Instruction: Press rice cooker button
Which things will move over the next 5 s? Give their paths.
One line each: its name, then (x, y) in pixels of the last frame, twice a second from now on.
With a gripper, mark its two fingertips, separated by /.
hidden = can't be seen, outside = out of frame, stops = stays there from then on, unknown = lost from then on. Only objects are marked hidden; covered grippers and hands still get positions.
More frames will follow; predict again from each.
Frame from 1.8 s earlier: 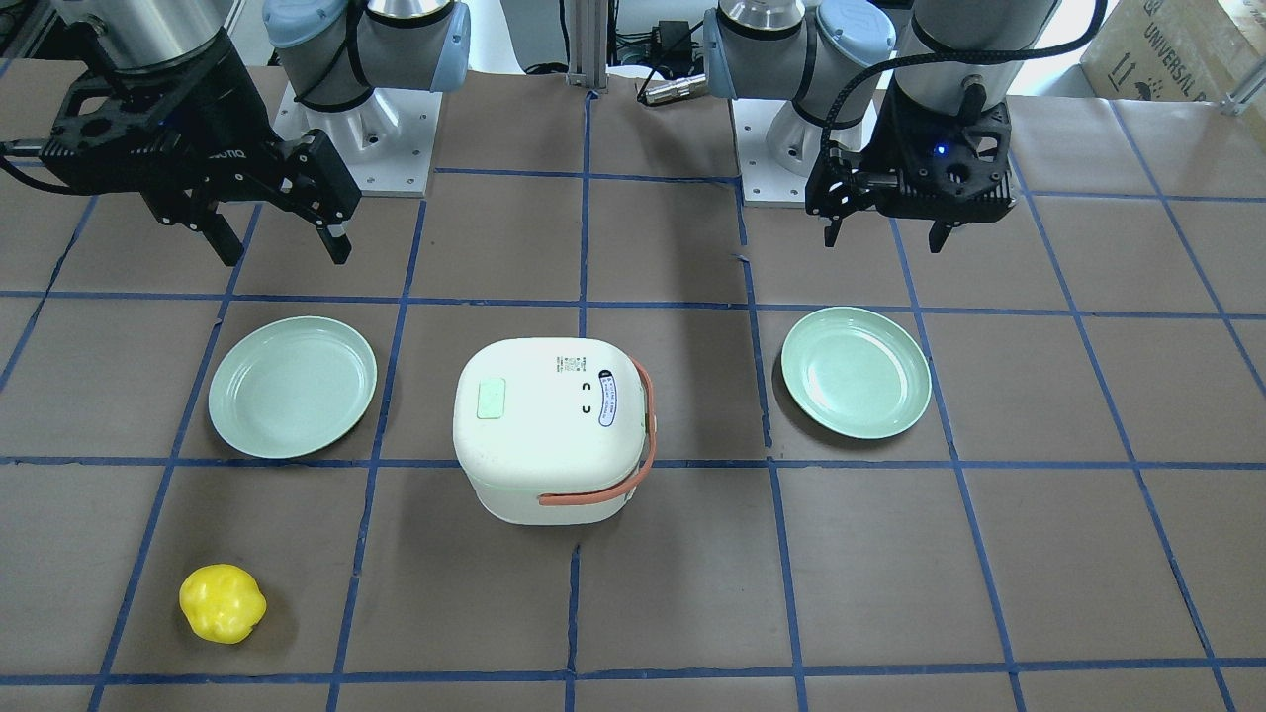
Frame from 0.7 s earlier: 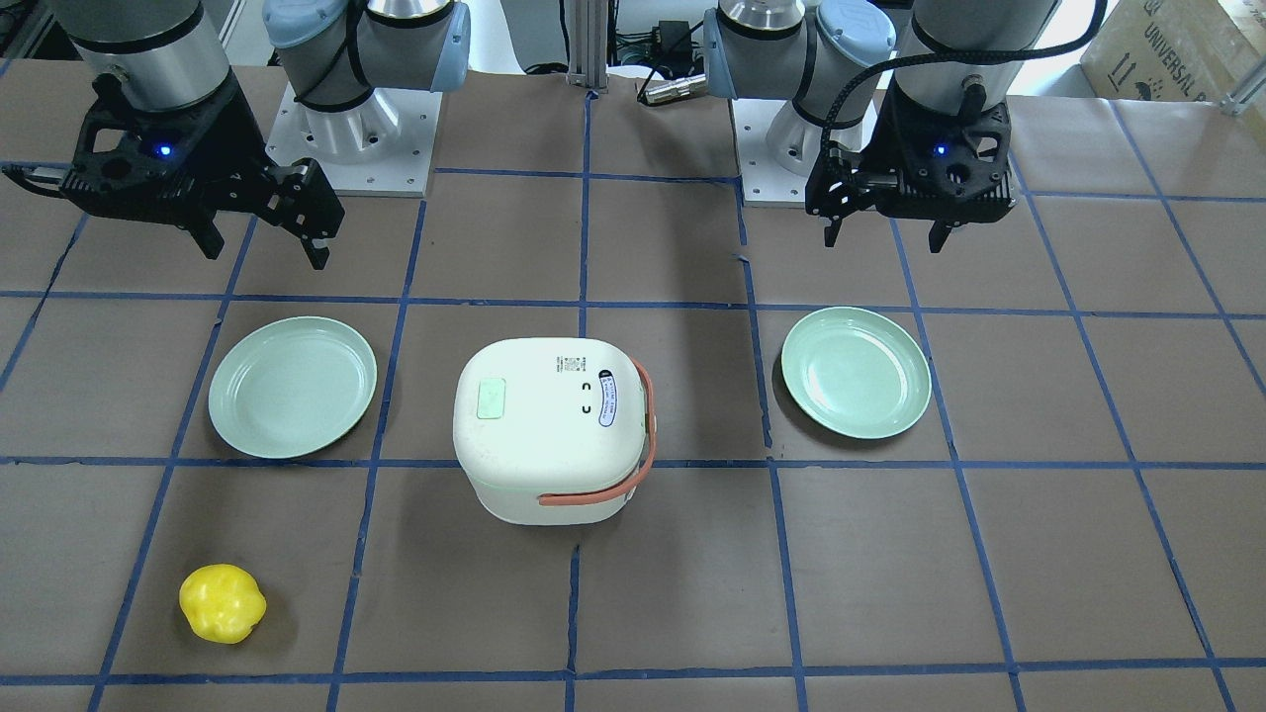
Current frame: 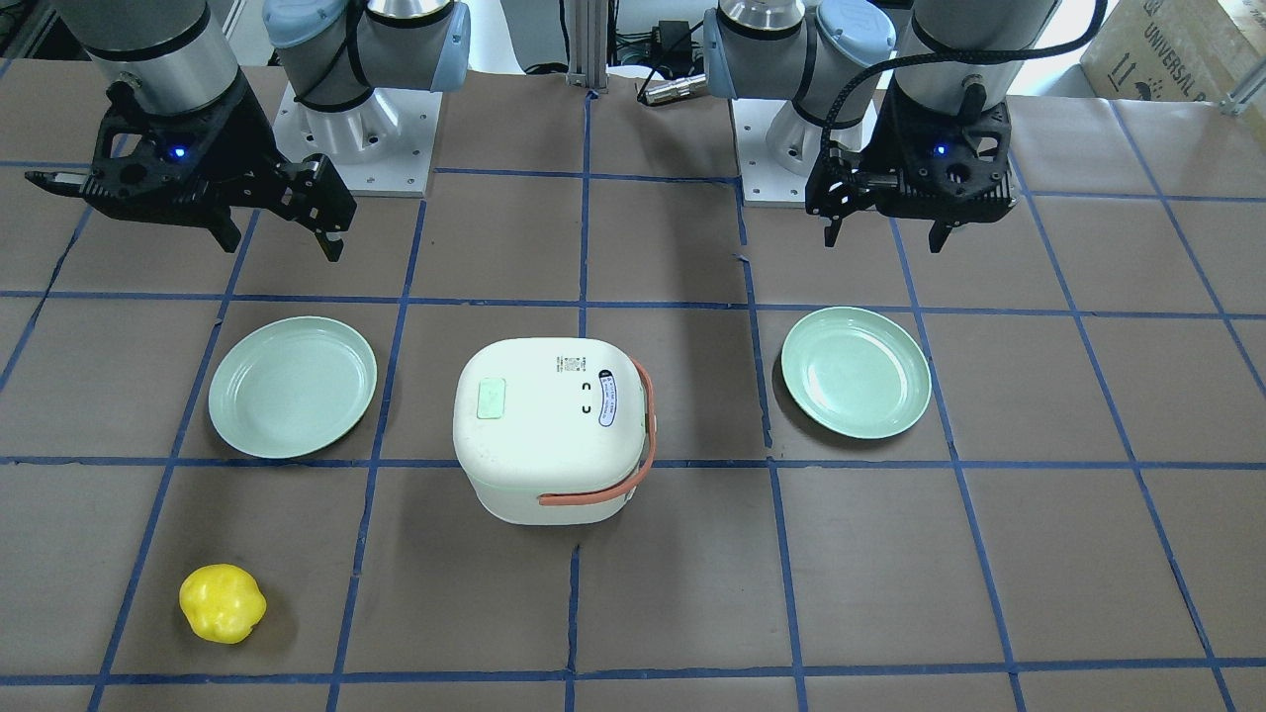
robot's right gripper: (332, 251)/(237, 240) (339, 250)/(245, 241) (341, 246)/(248, 236) (358, 249)/(297, 246) (367, 276)/(365, 276) (415, 313)/(415, 313) (421, 346)/(421, 346) (413, 351)/(413, 351) (440, 357)/(440, 357) (467, 365)/(467, 365) (473, 375)/(472, 375)

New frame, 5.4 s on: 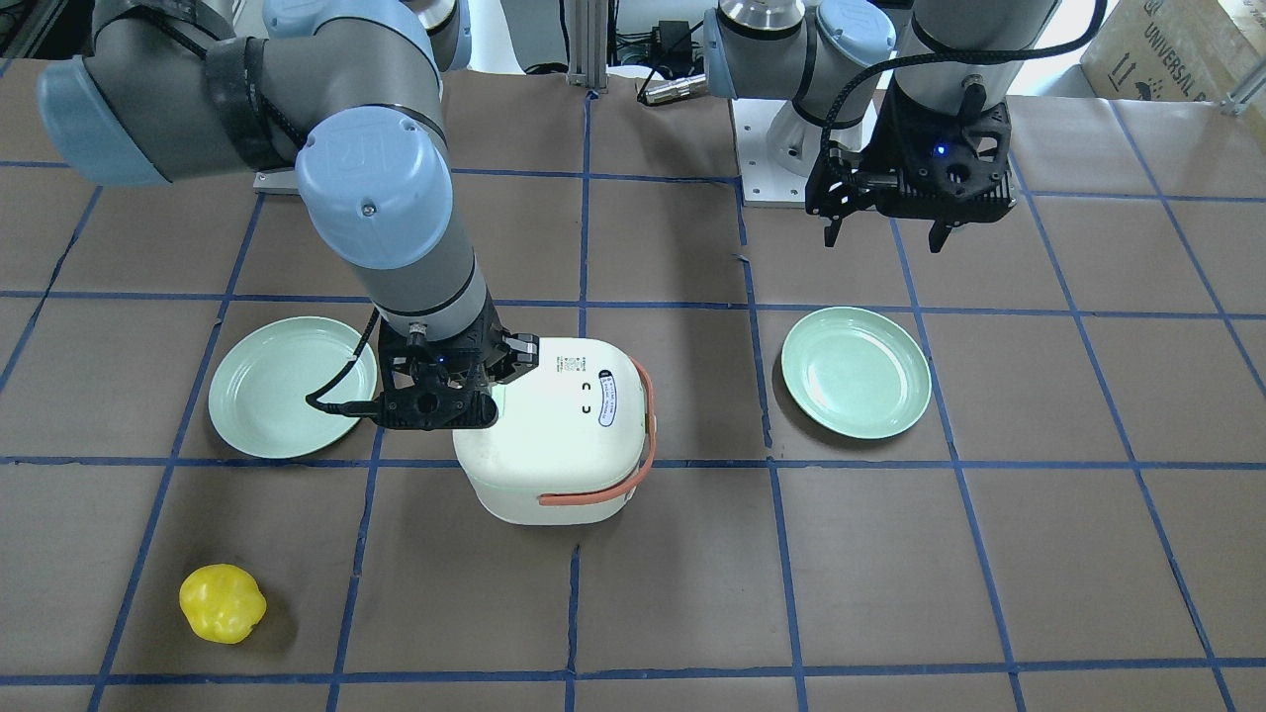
robot's right gripper: (480, 383)/(480, 383) (488, 388)/(487, 388) (489, 390)/(488, 390) (489, 397)/(489, 397) (487, 396)/(486, 397) (480, 376)/(480, 376) (487, 327)/(432, 327) (414, 323)/(304, 315) (298, 371)/(187, 360) (333, 342)/(237, 331) (326, 331)/(229, 320)

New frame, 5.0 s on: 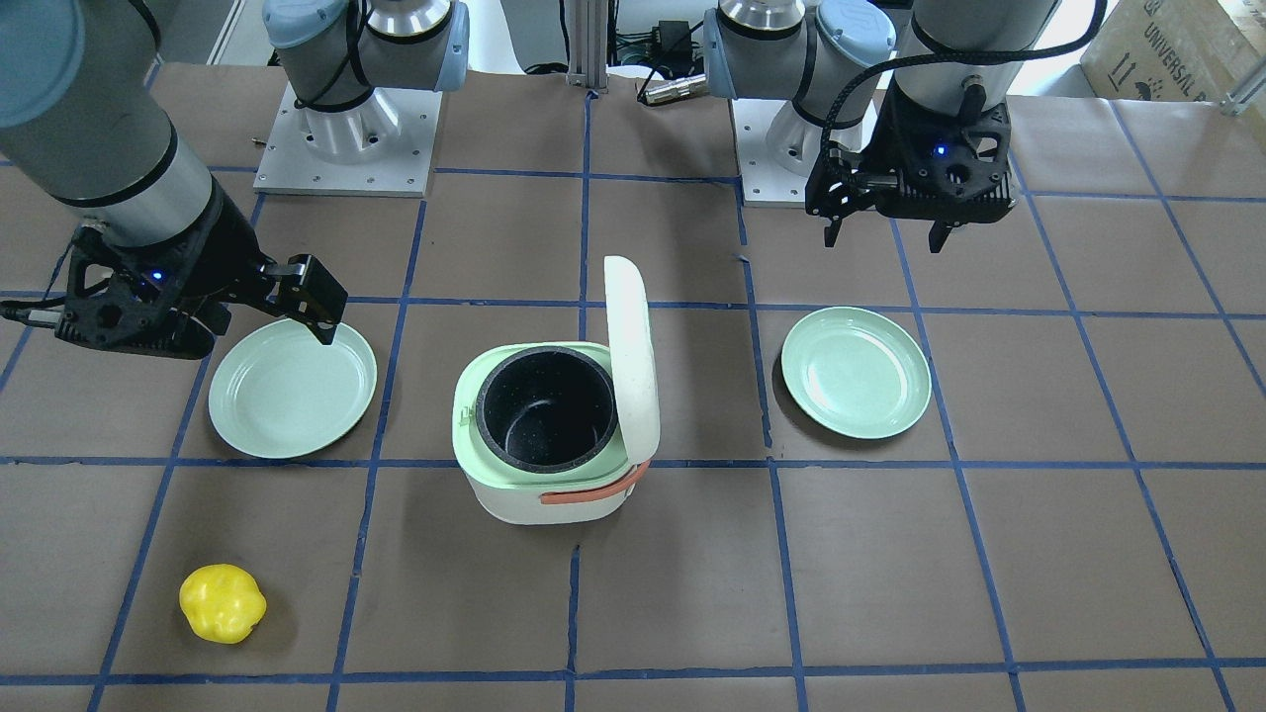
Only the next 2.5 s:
robot's right gripper: (327, 332)/(230, 321) (322, 286)/(222, 275) (316, 252)/(217, 241) (311, 255)/(211, 245) (298, 256)/(196, 243) (291, 259)/(188, 245)

